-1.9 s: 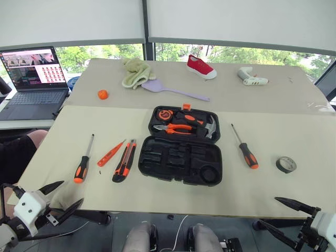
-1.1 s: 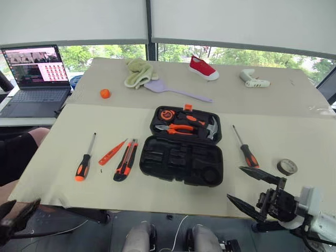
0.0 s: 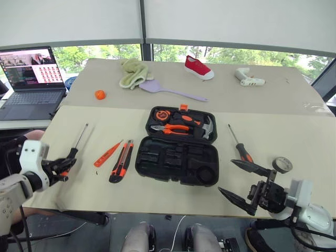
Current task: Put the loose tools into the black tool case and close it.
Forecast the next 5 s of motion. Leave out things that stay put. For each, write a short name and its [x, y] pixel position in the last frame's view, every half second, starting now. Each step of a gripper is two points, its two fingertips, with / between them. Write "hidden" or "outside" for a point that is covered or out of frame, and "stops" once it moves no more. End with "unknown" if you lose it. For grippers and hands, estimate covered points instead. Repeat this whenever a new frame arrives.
black and orange screwdriver: [72, 153] [150, 144] [173, 144] [173, 145] [174, 145] [174, 145] [170, 145] stops
black and orange screwdriver: [245, 150] [245, 150] [245, 150] [245, 150] [245, 150] [245, 150] [245, 150] [245, 150] [245, 150] [244, 125] [198, 147]
left gripper: [73, 159]/[76, 160] [151, 143]/[152, 146] [172, 142]/[173, 145] [173, 133]/[174, 143] [175, 143]/[175, 145] [174, 141]/[173, 146] [134, 145]/[138, 165] [138, 152]/[141, 179] [144, 154]/[146, 183] [133, 150]/[137, 177] [115, 154]/[125, 178]
right gripper: [230, 161]/[218, 187] [233, 150]/[222, 175] [232, 149]/[222, 173] [231, 153]/[220, 177] [234, 153]/[223, 176] [249, 160]/[235, 177] [296, 193]/[272, 201] [281, 163]/[260, 173] [251, 154]/[243, 159] [247, 130]/[244, 135] [204, 146]/[203, 153]

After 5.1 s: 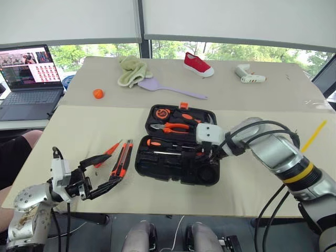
left gripper: [111, 155]/[122, 178] [120, 149]/[131, 171] [119, 148]/[131, 170] [134, 141]/[145, 161] [133, 144]/[145, 164] [124, 145]/[136, 164] [96, 156]/[111, 171] [67, 166]/[85, 177] [32, 182]/[54, 188] [66, 156]/[84, 164] [97, 149]/[111, 159]
right gripper: [193, 151]/[192, 159] [193, 149]/[192, 156] [191, 132]/[189, 145] [184, 143]/[184, 146] [180, 147]/[180, 150] [179, 137]/[179, 139] [195, 140]/[193, 148] [211, 143]/[206, 158] [232, 152]/[226, 173] [221, 139]/[213, 168] [211, 135]/[204, 164]

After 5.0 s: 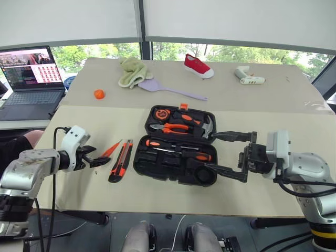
orange voltage tester pen: [108, 154] [129, 152] [156, 149] [158, 154] stops
left gripper: [97, 149]/[111, 159] [120, 146]/[128, 155] [148, 143]/[149, 153] [150, 149]/[152, 157] [154, 149]/[155, 158] [166, 141]/[165, 152] [165, 146]/[165, 152] [165, 151]/[164, 154] [163, 151]/[162, 154] [82, 156]/[97, 172] [86, 162]/[103, 173]
right gripper: [211, 135]/[204, 164] [219, 138]/[212, 166] [230, 142]/[222, 167] [224, 146]/[215, 173] [224, 148]/[215, 174] [223, 146]/[214, 171] [222, 148]/[212, 172] [223, 146]/[212, 170] [225, 146]/[213, 169] [237, 146]/[226, 172] [221, 146]/[214, 174]

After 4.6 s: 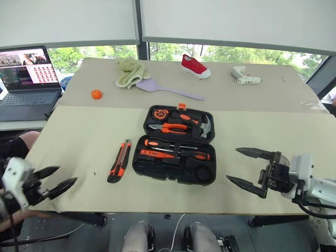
orange and black utility knife: [122, 161] [123, 161] [125, 159] [131, 153] [160, 160] [166, 165] [167, 166] [167, 168] stops
left gripper: [60, 167]/[77, 178] [93, 161]/[110, 171] [120, 155]/[135, 165] [127, 150]/[134, 163] [153, 154]/[154, 170] [157, 159]/[156, 172] [163, 154]/[161, 169] [172, 146]/[171, 158] [173, 163]/[171, 166] [168, 153]/[167, 160] [147, 144]/[148, 163]
right gripper: [235, 149]/[226, 175] [217, 145]/[211, 174] [205, 143]/[200, 174] [216, 150]/[211, 179] [223, 152]/[218, 180] [220, 150]/[214, 179] [221, 148]/[213, 175] [220, 143]/[211, 168] [221, 144]/[211, 168] [247, 149]/[232, 170] [310, 179]/[284, 188]

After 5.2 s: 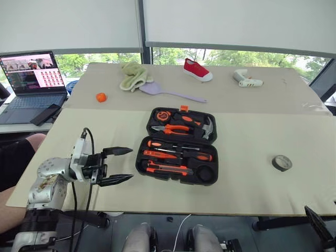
black and orange screwdriver: [171, 145] [171, 145] [171, 145] [171, 145] [171, 145] [171, 145] [171, 145] [171, 145] [174, 150] [175, 154] [174, 154]
black and orange screwdriver: [188, 154] [188, 154] [188, 154] [188, 154] [188, 154] [188, 154] [188, 154] [188, 154] [191, 158] stops
orange voltage tester pen: [162, 154] [162, 154] [162, 154] [162, 154] [162, 154] [162, 154] [162, 154] [162, 154] [165, 161] [167, 165] [166, 165]
orange and black utility knife: [169, 170] [169, 170] [169, 170] [169, 170] [169, 170] [169, 170] [169, 170] [169, 170] [173, 176] [175, 180] [174, 180]
black tape roll: [284, 164] [284, 164] [284, 164] [268, 156] [231, 164] [210, 172] [209, 175] [208, 175] [213, 179] [217, 181] [216, 181]
black tool case: [180, 146] [180, 146] [180, 146] [180, 146] [180, 146] [180, 146] [180, 146] [180, 146] [184, 150] stops
left gripper: [133, 150]/[134, 175] [150, 155]/[150, 184] [163, 155]/[165, 185] [165, 151]/[167, 181] [158, 151]/[160, 179] [150, 155]/[152, 182] [137, 145]/[143, 166] [137, 137]/[141, 145] [148, 141]/[147, 144] [151, 139]/[150, 142] [152, 131]/[149, 134]
right gripper: [335, 202]/[305, 206] [304, 172]/[285, 183] [285, 159]/[272, 174] [268, 153]/[263, 161] [230, 163]/[227, 169] [211, 173]/[206, 180] [213, 162]/[212, 172] [217, 149]/[217, 155] [220, 148]/[220, 150] [220, 144]/[219, 146] [217, 135]/[217, 138]

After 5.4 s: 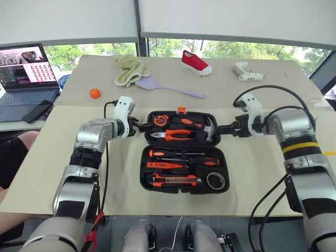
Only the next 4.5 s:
black and orange screwdriver: [173, 154] [171, 152] [168, 152] [165, 155] hidden hidden hidden hidden hidden hidden
black and orange screwdriver: [192, 161] [190, 159] [186, 161] [184, 165] hidden hidden hidden hidden hidden hidden
orange voltage tester pen: [166, 165] [164, 163] [159, 161] [154, 162] hidden hidden hidden hidden hidden hidden
orange and black utility knife: [174, 180] [172, 177] [165, 175] [158, 176] hidden hidden hidden hidden hidden hidden
black tape roll: [215, 181] [213, 178] [208, 179] [202, 185] hidden hidden hidden hidden hidden hidden
black tool case: [184, 152] [182, 149] [177, 153] [176, 170] [177, 176] [175, 168] [175, 160] [176, 156] stops
left gripper: [153, 124]/[149, 128] [150, 121]/[147, 130] [140, 127]/[139, 136] [116, 143]/[121, 149] [124, 139]/[128, 145] [138, 139]/[138, 142] [148, 145]/[148, 147] [166, 147]/[166, 150] [177, 149]/[177, 151] [178, 149]/[178, 151]
right gripper: [215, 128]/[215, 132] [215, 125]/[215, 129] [218, 137]/[217, 140] [227, 168]/[225, 178] [224, 198]/[223, 216] [209, 195]/[209, 204] [203, 182]/[203, 185] [204, 178]/[204, 180] [201, 175]/[201, 176] [192, 173]/[192, 175]

